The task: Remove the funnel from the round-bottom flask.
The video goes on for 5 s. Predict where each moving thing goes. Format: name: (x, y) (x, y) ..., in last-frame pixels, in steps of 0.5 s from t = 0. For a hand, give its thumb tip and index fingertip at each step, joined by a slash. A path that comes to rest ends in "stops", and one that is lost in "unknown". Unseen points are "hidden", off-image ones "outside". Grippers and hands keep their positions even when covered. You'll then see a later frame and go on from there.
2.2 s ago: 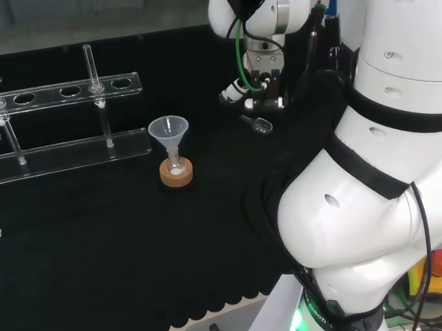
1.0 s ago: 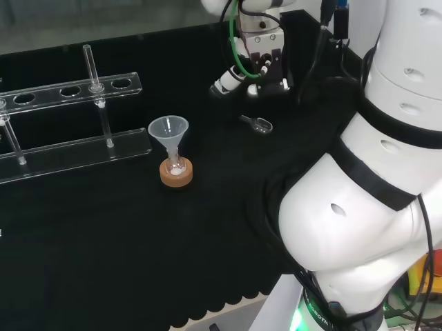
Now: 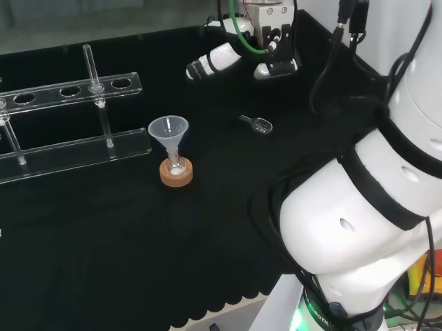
white and black robot hand: (189, 74)/(202, 29) (174, 91)/(186, 44) (159, 107)/(170, 59) (147, 123)/(156, 74) (144, 136)/(153, 88) (140, 136)/(150, 87) (139, 132)/(148, 83) (141, 140)/(149, 90) (144, 144)/(150, 95) (146, 145)/(153, 97) (148, 146)/(155, 100)

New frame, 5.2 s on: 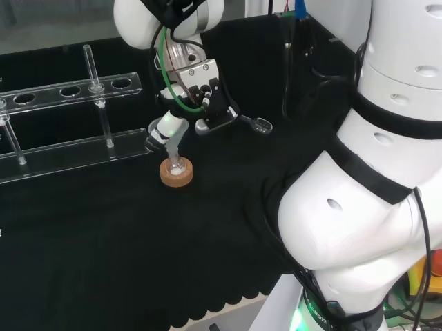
white and black robot hand: (148, 147)/(156, 101) (150, 150)/(158, 105) (150, 149)/(159, 105) (153, 148)/(160, 108) (156, 147)/(163, 112) (157, 147)/(164, 116) (158, 148)/(166, 118) stops

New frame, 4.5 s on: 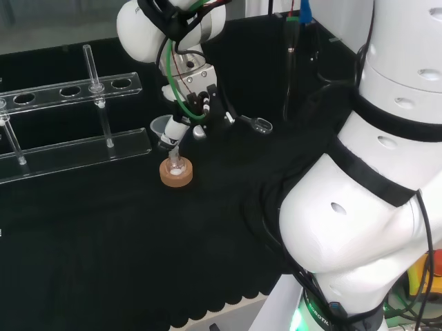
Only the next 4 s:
translucent plastic funnel: (171, 134) (170, 133) (170, 132) (170, 128) (169, 122) (168, 114) (166, 101) (163, 81) (161, 60)
white and black robot hand: (162, 148)/(168, 120) (161, 147)/(167, 119) (161, 145)/(168, 117) (161, 142)/(168, 115) (160, 136)/(167, 108) (159, 128)/(166, 100) (158, 116)/(164, 87) (156, 97)/(161, 66) (154, 78)/(159, 46)

